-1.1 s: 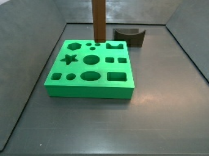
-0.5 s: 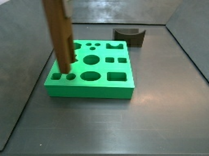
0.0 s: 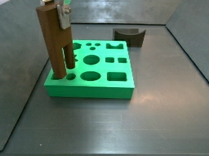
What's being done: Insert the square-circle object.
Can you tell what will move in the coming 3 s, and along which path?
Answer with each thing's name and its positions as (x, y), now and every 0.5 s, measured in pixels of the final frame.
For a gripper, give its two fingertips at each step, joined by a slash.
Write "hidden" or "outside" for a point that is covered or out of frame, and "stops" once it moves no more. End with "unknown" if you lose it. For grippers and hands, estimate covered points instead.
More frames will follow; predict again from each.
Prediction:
brown square-circle peg: (58, 41) (57, 44) (57, 46) (57, 48) (57, 50) (57, 56) (57, 64)
gripper: (66, 26)/(52, 22) (63, 34)/(54, 27) (60, 38)/(57, 29) (55, 39)/(58, 30) (53, 42)/(58, 33) (55, 51)/(60, 42) (54, 61)/(59, 52)

